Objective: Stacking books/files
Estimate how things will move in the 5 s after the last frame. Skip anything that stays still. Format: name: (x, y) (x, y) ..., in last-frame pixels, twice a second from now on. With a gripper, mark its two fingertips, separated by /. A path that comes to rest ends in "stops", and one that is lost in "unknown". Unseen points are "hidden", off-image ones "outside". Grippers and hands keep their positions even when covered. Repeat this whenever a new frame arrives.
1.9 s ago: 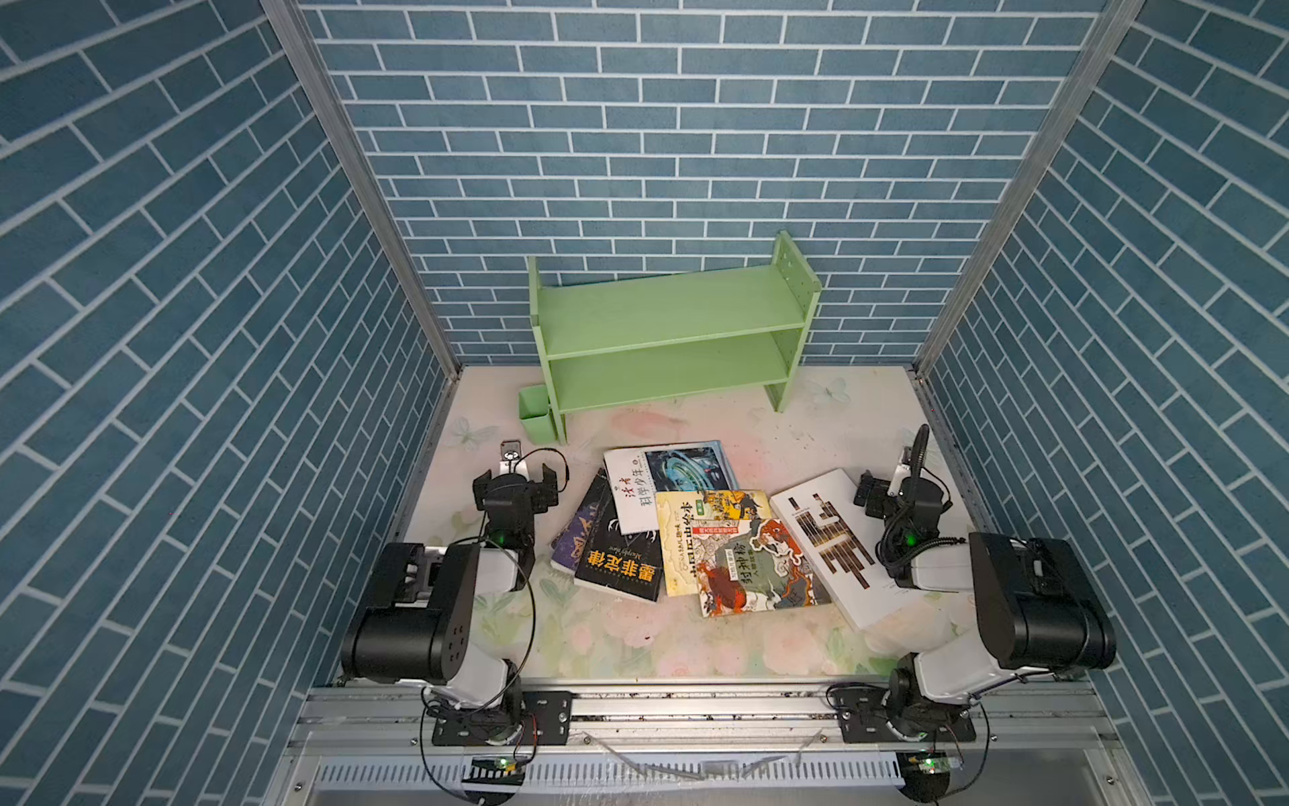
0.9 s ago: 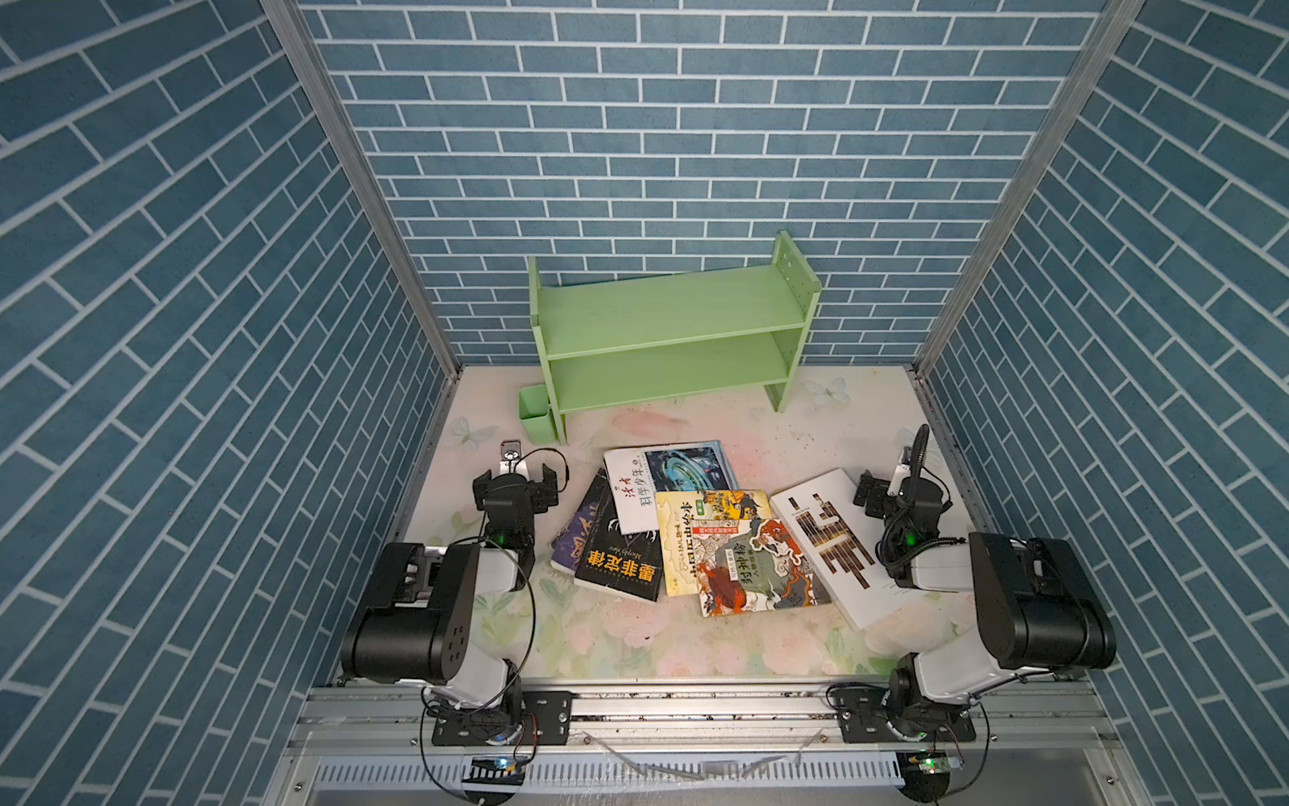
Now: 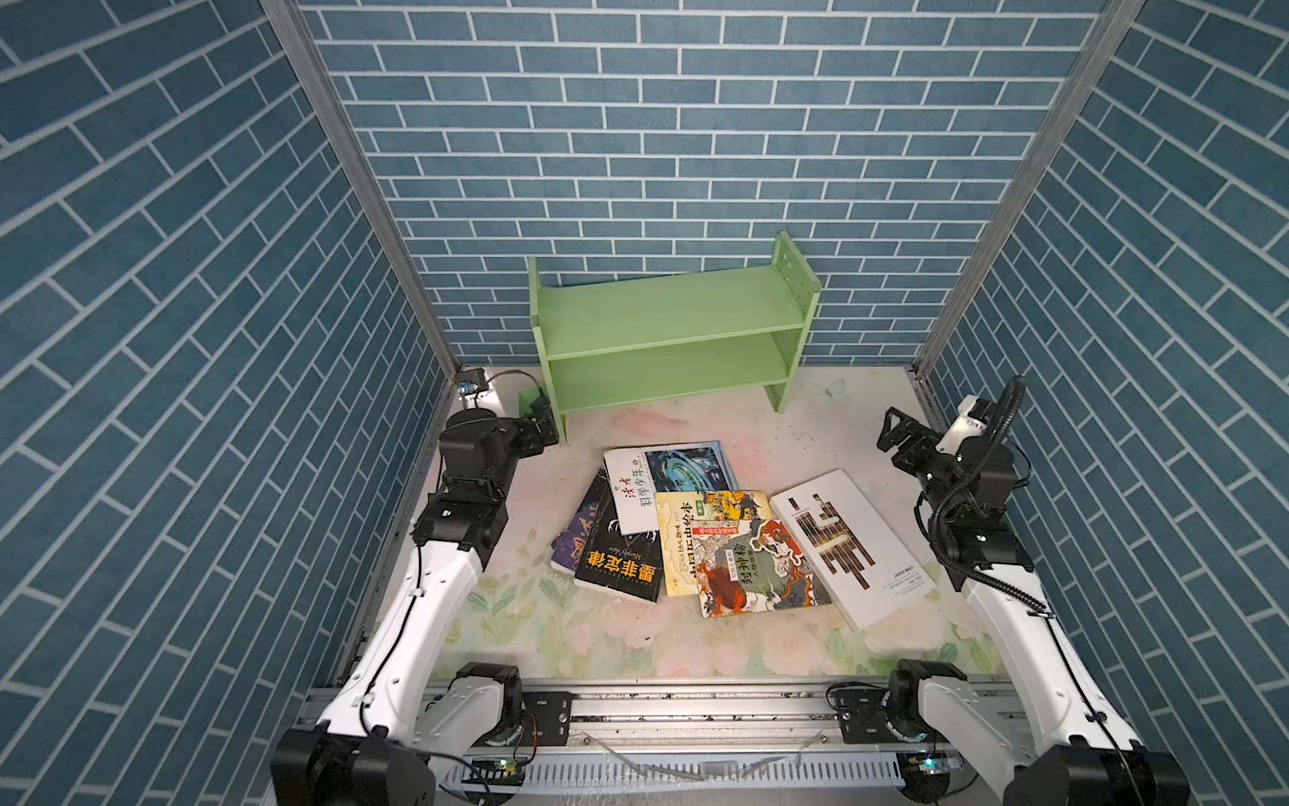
white magazine with blue galaxy picture: (671, 484) (671, 484) (671, 484) (671, 484) (671, 484) (671, 484) (669, 484) (668, 449) (667, 367) (715, 272) (692, 279)
robot's left gripper: (492, 411)/(547, 399) (588, 439)/(631, 420) (604, 449)/(649, 434) (611, 550)/(654, 533) (613, 548)/(652, 526) (623, 522)/(656, 501) (635, 515)/(648, 506) (642, 476)/(644, 475) (626, 401)/(629, 401) (680, 294)/(682, 294) (653, 303)/(654, 302)
robot's right gripper: (890, 411)/(933, 435) (784, 401)/(809, 429) (786, 407)/(819, 438) (769, 462)/(803, 488) (753, 463)/(785, 487) (711, 452)/(738, 473) (699, 450)/(727, 470) (700, 444)/(728, 462) (748, 343)/(776, 364) (774, 336)/(798, 360) (780, 339)/(809, 365)

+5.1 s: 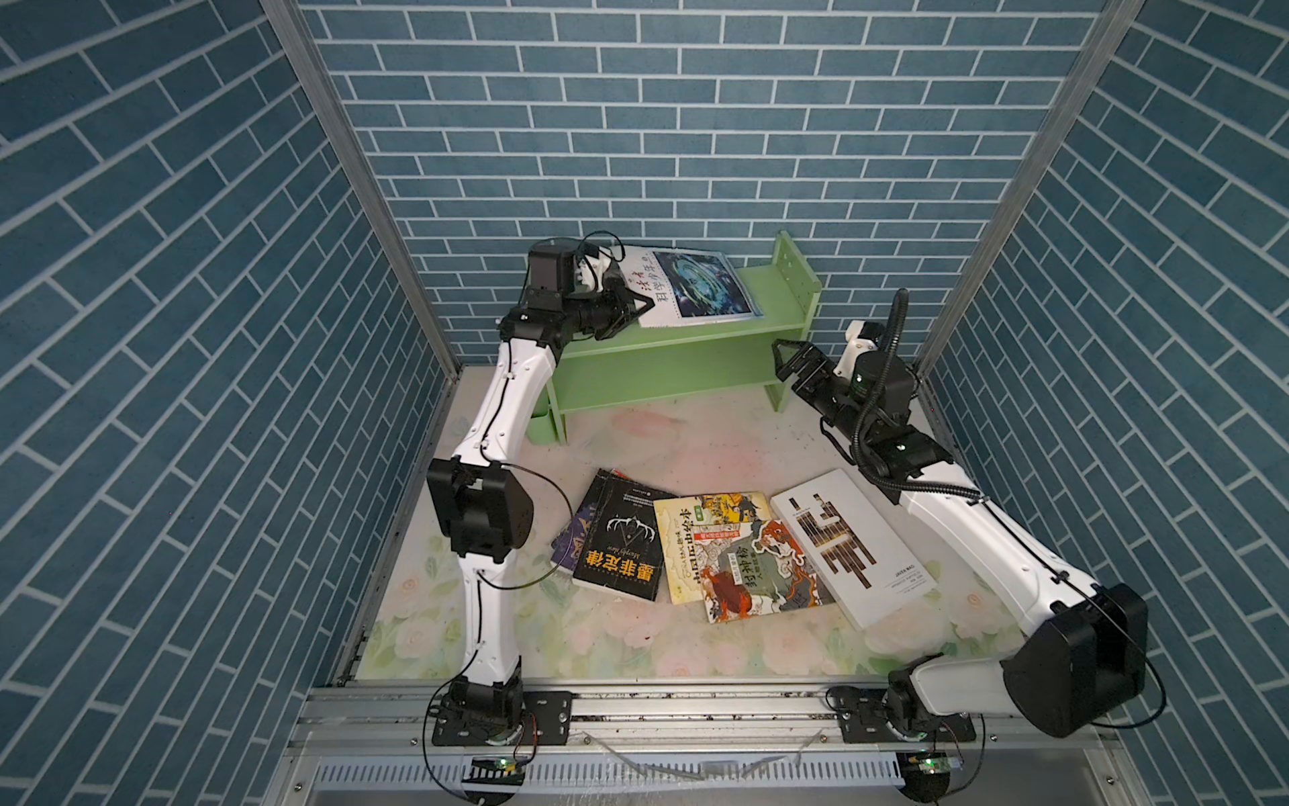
white magazine with blue galaxy picture: (683, 286) (676, 295) (669, 305) stops
robot's left gripper: (651, 304)/(653, 302) (635, 318)/(636, 316) (631, 327)/(634, 323) (620, 328)/(637, 308) (603, 321)/(627, 300) (618, 314)/(653, 304) (665, 364)/(699, 352) (673, 348)/(709, 330) (677, 345)/(711, 325) (659, 364)/(697, 347) (607, 520)/(651, 506)
robot's right gripper: (777, 343)/(807, 369) (754, 309)/(789, 331) (736, 307)/(769, 328) (727, 315)/(754, 338) (726, 323)/(753, 346) (740, 307)/(767, 331) (770, 308)/(799, 334) (776, 318)/(806, 344) (785, 320)/(815, 348) (783, 331)/(814, 358) (757, 411)/(792, 432)

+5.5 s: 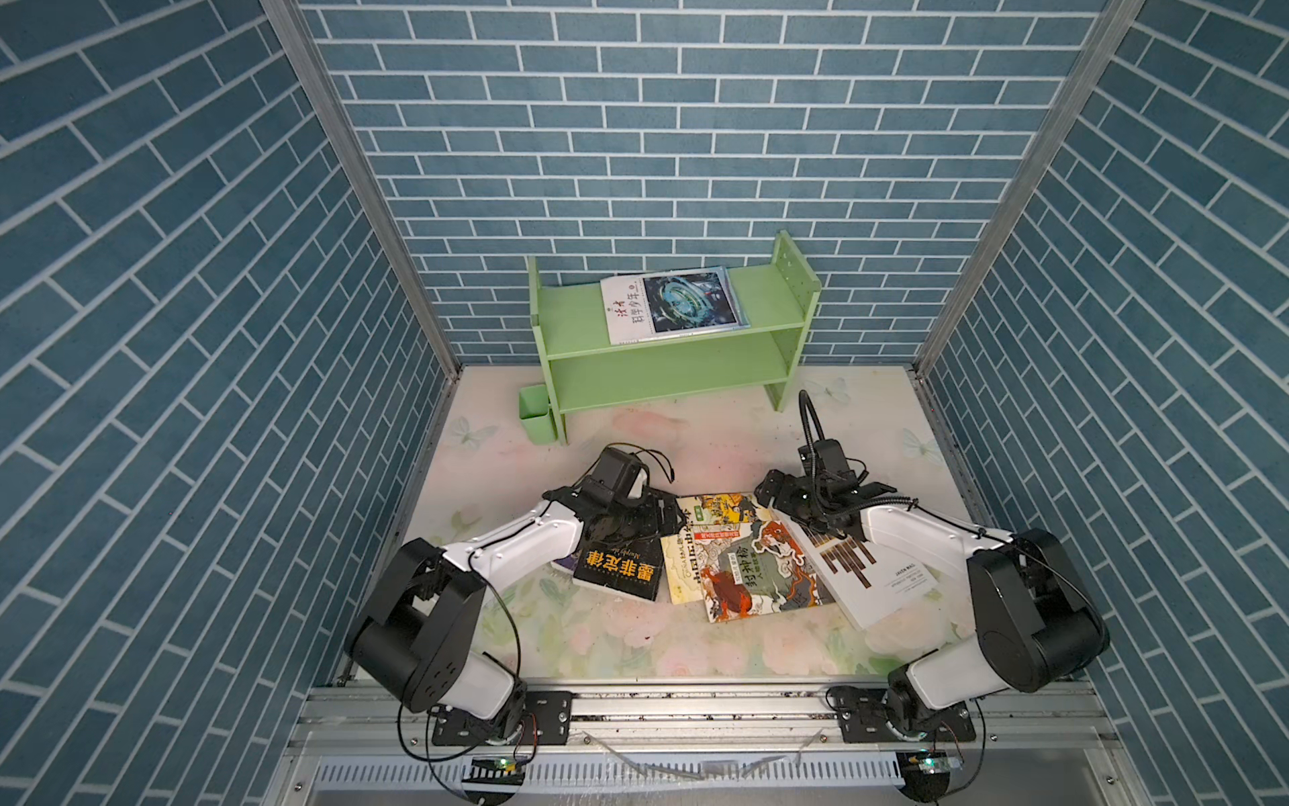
yellow picture book: (717, 544) (719, 547) (724, 545) (720, 530) (701, 431) (721, 353) (751, 341) (717, 407) (682, 474) (655, 528) (655, 528)
red and green illustrated book: (761, 570) (758, 572) (760, 572) (768, 569) (763, 576) (763, 576) (763, 576) (770, 585) (776, 594) stops
black book with orange title: (626, 538) (633, 540) (642, 545) stops
robot's left gripper: (642, 533)/(685, 523) (670, 527)/(710, 515) (685, 519)/(697, 513) (689, 485)/(691, 484) (703, 392)/(705, 392) (706, 308)/(708, 307) (711, 295)/(713, 294) (662, 461)/(664, 461) (591, 496)/(605, 487) (608, 471)/(652, 456) (734, 514)/(777, 498)
robot's right gripper: (756, 492)/(794, 512) (750, 482)/(783, 502) (750, 481)/(782, 501) (760, 453)/(791, 477) (779, 414)/(801, 443) (788, 371)/(790, 396) (798, 372)/(798, 399) (844, 420)/(867, 456) (825, 454)/(852, 488) (846, 477)/(879, 516) (865, 488)/(899, 527)

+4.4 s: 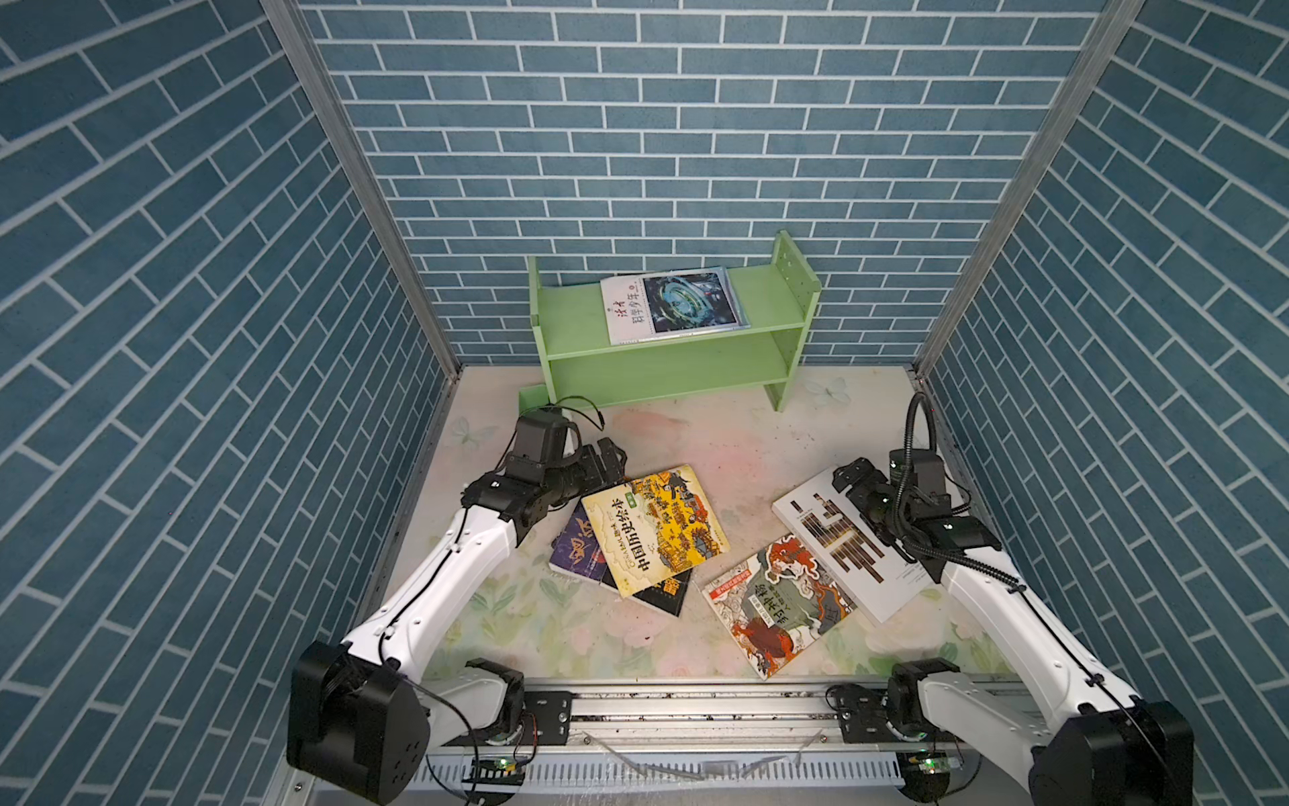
white book with brown bars: (858, 540) (858, 540) (858, 540) (858, 540) (863, 530) (883, 515) (898, 510) (889, 511) (846, 441) (796, 352) (743, 279)
robot's left gripper: (583, 477)/(627, 457) (721, 509)/(765, 497) (778, 526)/(822, 506) (778, 531)/(819, 508) (799, 513)/(832, 494) (826, 491)/(841, 481) (844, 477)/(859, 467) (844, 482)/(862, 470) (850, 479)/(859, 474) (802, 344)/(810, 339) (688, 265)/(694, 257)
robot's right gripper: (838, 472)/(870, 509) (871, 486)/(904, 528) (855, 472)/(888, 505) (847, 477)/(879, 509) (844, 466)/(873, 497) (848, 455)/(876, 484) (901, 457)/(933, 494) (883, 463)/(904, 502) (893, 434)/(911, 474) (953, 328)/(963, 367) (819, 328)/(825, 357)

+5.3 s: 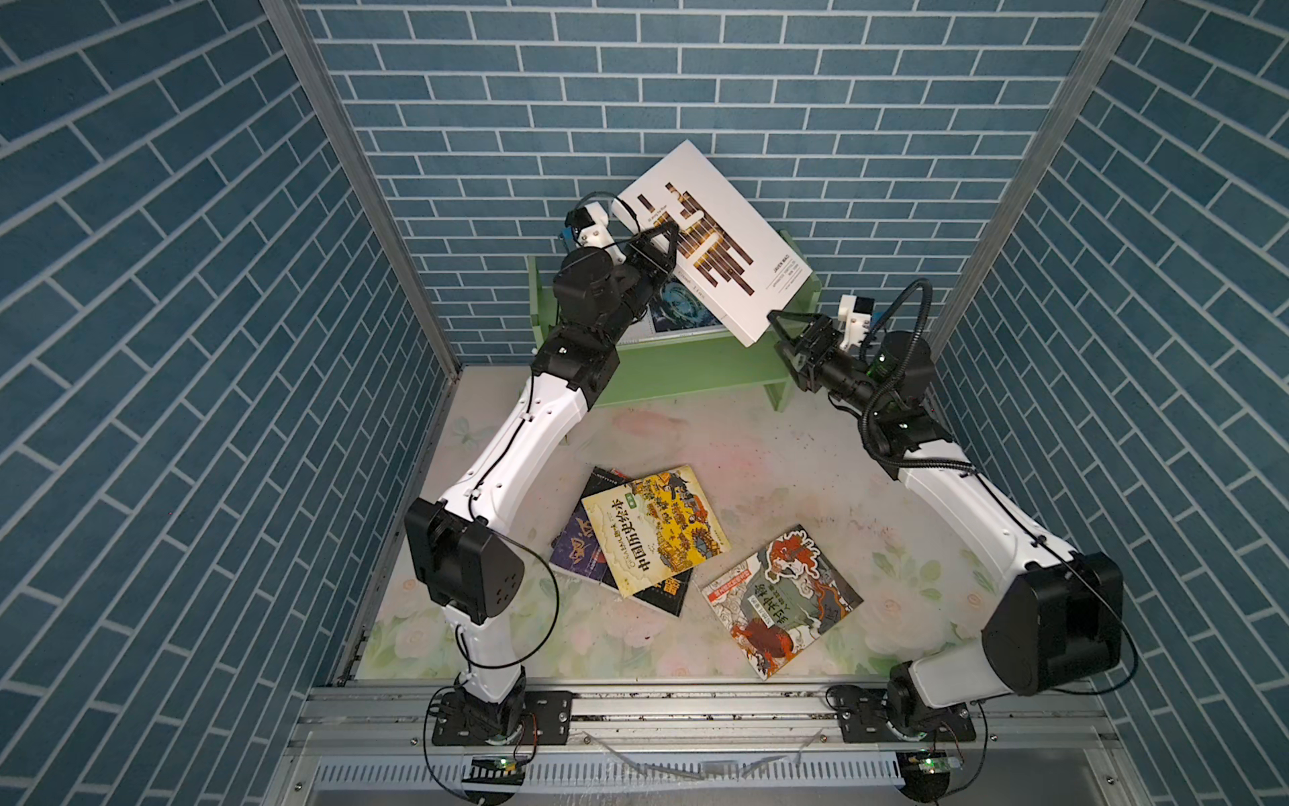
white book with brown bars: (711, 242) (715, 242) (719, 234) (747, 256) (724, 272) (711, 278) (699, 282) (678, 269) (669, 261) (672, 272) (672, 277)
robot's left gripper: (669, 234)/(675, 225) (669, 236)/(672, 226) (667, 238)/(670, 209) (611, 263)/(612, 225) (626, 295)/(633, 260) (639, 294)/(643, 271) (639, 292)/(641, 281) (617, 272)/(619, 261) (616, 261)/(620, 250) (626, 283)/(630, 272) (627, 288)/(630, 277)
robot's right gripper: (771, 315)/(776, 344) (753, 289)/(753, 310) (757, 280)/(755, 288) (788, 290)/(786, 299) (778, 299)/(776, 309) (771, 304)/(768, 314) (766, 289)/(761, 314) (792, 275)/(803, 306) (761, 276)/(779, 303) (750, 264)/(774, 288) (738, 286)/(763, 309)

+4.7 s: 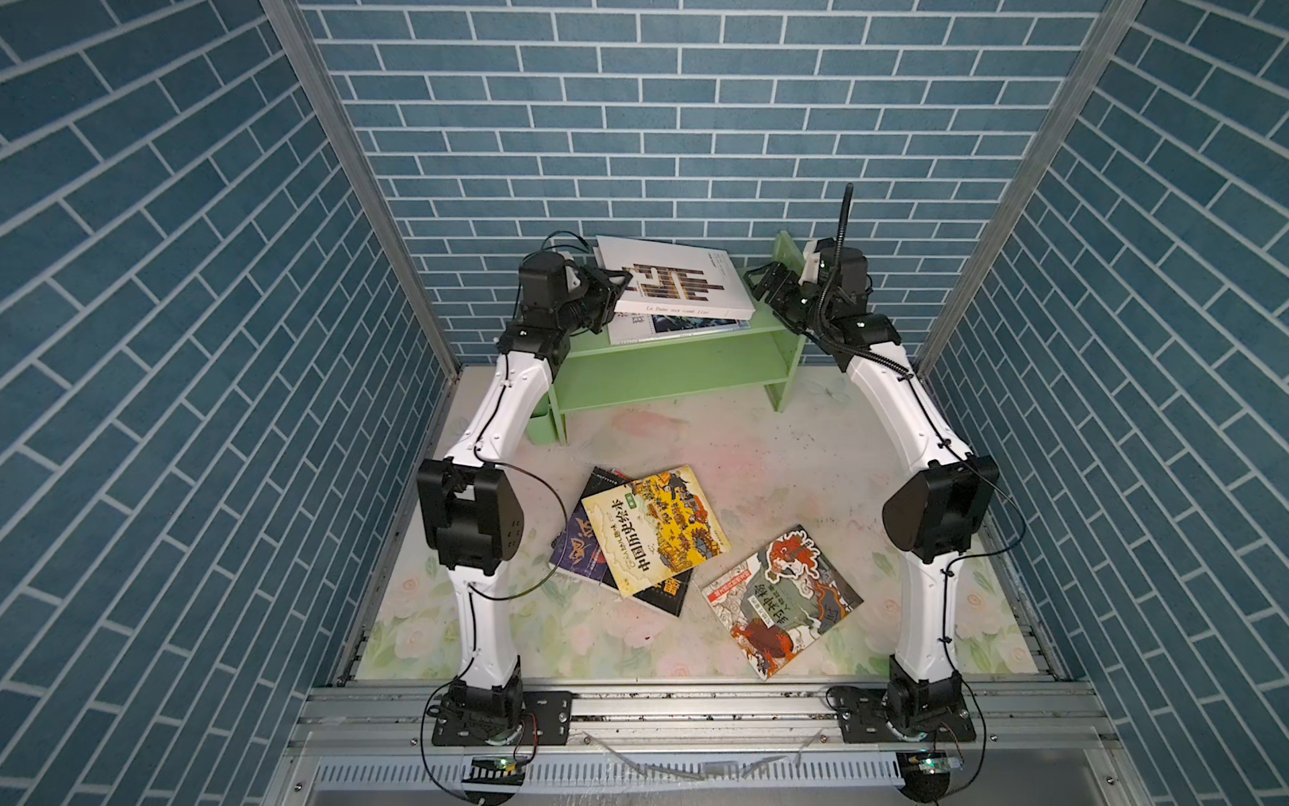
robot's left gripper: (627, 286)/(630, 275) (626, 286)/(628, 274) (624, 292)/(626, 281) (623, 295)/(625, 284) (623, 299)/(625, 288) (624, 301)/(625, 290) (618, 316)/(625, 288) (605, 299)/(620, 262) (614, 320)/(640, 283) (595, 318)/(629, 286) (600, 319)/(637, 291)
robot's right gripper: (744, 275)/(769, 298) (738, 283)/(762, 305) (731, 282)/(755, 304) (720, 288)/(744, 310) (720, 292)/(745, 313) (720, 292)/(745, 313) (720, 293)/(746, 313) (720, 293)/(746, 314) (720, 293)/(746, 314) (721, 293)/(747, 314) (725, 288)/(754, 307)

